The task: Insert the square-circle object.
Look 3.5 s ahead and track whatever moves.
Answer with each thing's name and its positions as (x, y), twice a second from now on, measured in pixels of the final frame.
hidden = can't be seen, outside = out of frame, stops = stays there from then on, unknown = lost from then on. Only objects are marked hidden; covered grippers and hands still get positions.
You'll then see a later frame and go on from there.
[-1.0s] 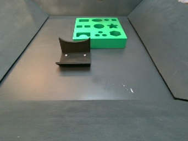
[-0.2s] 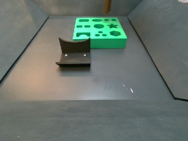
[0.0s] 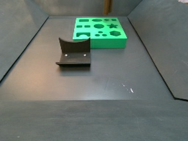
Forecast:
brown square-circle peg: (108, 6) (111, 7) (112, 7) (113, 7) (113, 8) (112, 8) (112, 10) (112, 11)

